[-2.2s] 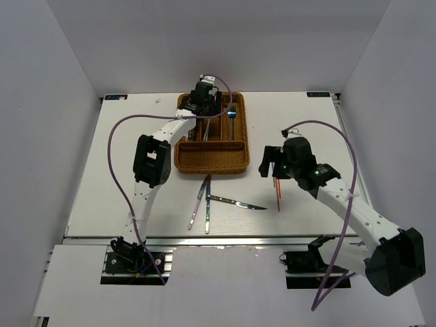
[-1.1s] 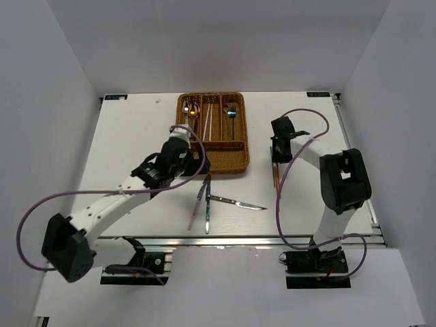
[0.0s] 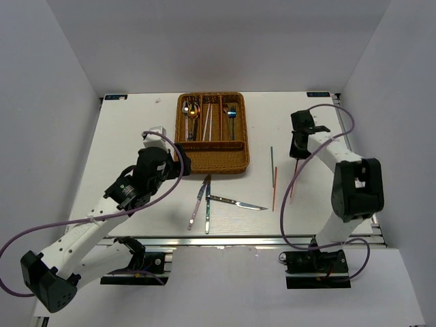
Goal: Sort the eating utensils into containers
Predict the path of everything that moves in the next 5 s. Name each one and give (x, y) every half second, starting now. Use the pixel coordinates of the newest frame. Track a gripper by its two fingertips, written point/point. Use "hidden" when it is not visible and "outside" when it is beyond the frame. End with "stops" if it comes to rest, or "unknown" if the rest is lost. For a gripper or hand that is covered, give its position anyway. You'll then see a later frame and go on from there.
orange chopstick: (295, 176) (258, 174) (253, 174) (249, 168) (251, 158) (244, 156) (225, 125) (213, 116) (213, 120) stops
robot's left gripper: (167, 162)/(189, 159) (216, 145)/(230, 145) (233, 144)/(241, 145) (246, 159)/(250, 162) (255, 153)/(255, 153) (248, 152)/(248, 152) (227, 122)/(228, 122) (208, 94)/(208, 94) (210, 102)/(211, 102) (203, 112)/(217, 114) (186, 81)/(207, 77)
robot's right gripper: (298, 158)/(298, 158) (253, 149)/(253, 149) (245, 149)/(245, 149) (244, 141)/(244, 141) (244, 134)/(244, 134) (251, 131)/(252, 131) (276, 126)/(280, 129) (278, 139)/(284, 144) (275, 145)/(283, 150) (273, 137)/(282, 140) (260, 135)/(278, 138)

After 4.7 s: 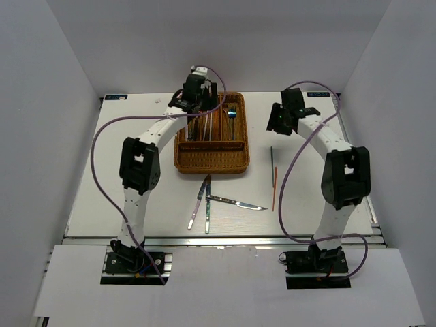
robot's left gripper: (196, 102)/(214, 103) (179, 90)/(201, 84) (144, 132)/(167, 124) (132, 152)/(155, 145) (156, 161)/(178, 159) (162, 165)/(184, 165) (160, 163)/(183, 162) (155, 158)/(178, 156) (153, 157)/(177, 154) (154, 157)/(177, 155) (144, 156)/(168, 152)
robot's right gripper: (268, 129)/(278, 131) (255, 139)/(275, 140) (258, 134)/(279, 135) (259, 138)/(280, 137) (254, 128)/(275, 131) (248, 122)/(268, 128) (257, 132)/(277, 138) (261, 138)/(281, 145) (262, 139)/(282, 148) (264, 139)/(284, 147) (261, 134)/(281, 139)

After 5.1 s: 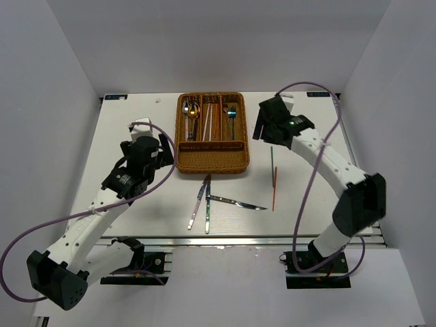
grey-green chopstick: (272, 167) (272, 167) (272, 167) (267, 159) (237, 118) (218, 113) (206, 122) stops
orange chopstick: (275, 189) (275, 189) (275, 189) (275, 189) (275, 189) (275, 189) (275, 189) (275, 189) (275, 189) (262, 157) (236, 119)
robot's right gripper: (260, 136)/(278, 140) (271, 151)/(280, 152) (269, 157)/(274, 157) (270, 156)/(270, 156) (237, 96)/(237, 96) (212, 103)/(212, 103) (214, 98)/(232, 100) (265, 157)/(283, 159) (273, 177)/(281, 178) (277, 169)/(277, 169) (229, 75)/(229, 75)

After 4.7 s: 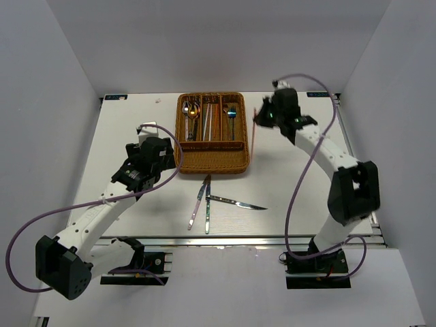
orange chopstick: (253, 135) (219, 104) (217, 120) stops
dark-handled knife: (237, 203) (237, 203) (237, 203) (237, 203) (237, 203) (237, 203) (237, 203) (238, 202) (228, 176) (211, 139) (213, 148)
green-handled knife: (208, 204) (208, 204) (208, 204) (208, 204) (208, 204) (208, 204) (208, 204) (210, 216) stops
robot's left gripper: (142, 160)/(166, 156) (141, 160)/(165, 157) (141, 159)/(165, 156) (178, 158)/(200, 163) (214, 178)/(224, 197) (217, 191)/(223, 207) (222, 197)/(225, 205) (228, 205)/(228, 205) (219, 174)/(219, 175) (197, 145)/(198, 146) (199, 151)/(200, 153)
robot's right gripper: (255, 119)/(255, 119) (219, 86)/(219, 86) (202, 101)/(218, 100) (248, 110)/(271, 112) (286, 142)/(308, 144) (280, 148)/(301, 147) (281, 147)/(303, 147) (283, 146)/(306, 146) (283, 147)/(306, 146) (280, 147)/(301, 145) (278, 146)/(298, 144)

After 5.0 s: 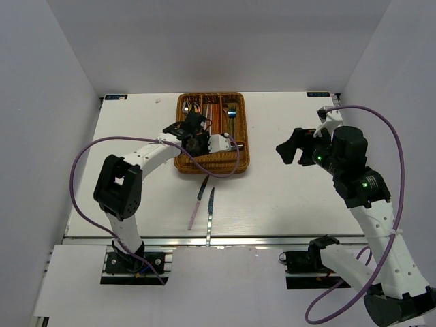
dark-handled knife: (213, 146) (210, 155) stops
pink-handled knife: (198, 202) (198, 202) (198, 202) (198, 202) (195, 201) (194, 202) (202, 183) (190, 208) (181, 216) stops
robot's left gripper: (199, 151)/(200, 152) (195, 135)/(201, 155) (183, 156)/(206, 160) (185, 204)/(206, 205) (186, 209)/(196, 210) (189, 213)/(192, 213) (195, 192)/(198, 193) (201, 148)/(201, 148) (183, 169)/(206, 176) (118, 168)/(141, 157) (111, 175)/(134, 162)
robot's right gripper: (278, 146)/(298, 144) (278, 146)/(298, 144) (277, 146)/(298, 144) (274, 149)/(295, 146) (273, 149)/(294, 146) (274, 149)/(294, 146) (275, 149)/(295, 146) (275, 149)/(295, 146) (271, 150)/(291, 148) (212, 208)/(234, 204) (200, 222)/(214, 220)

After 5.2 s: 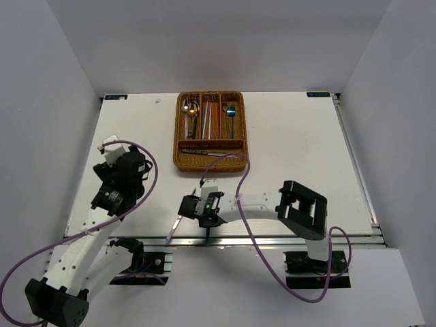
green-handled knife: (210, 217) (218, 209) (214, 154) (212, 150) (213, 156) stops
pink-handled knife: (181, 216) (181, 216) (181, 216) (181, 216) (181, 216) (181, 216) hidden hidden (186, 217) (209, 214) (217, 217)
robot's left gripper: (112, 173)/(135, 160) (113, 172)/(136, 161) (114, 170)/(138, 159) (126, 166)/(150, 159) (129, 166)/(153, 160) (91, 177)/(111, 158) (84, 180)/(103, 160) stops
robot's right gripper: (206, 222)/(212, 221) (223, 219)/(223, 219) (218, 160)/(219, 159) (214, 150)/(214, 149) (218, 153)/(222, 134) (192, 169)/(214, 162) (165, 215)/(188, 217) (170, 213)/(186, 216) (184, 219)/(187, 220) (212, 214)/(215, 215) (221, 219)/(221, 219)

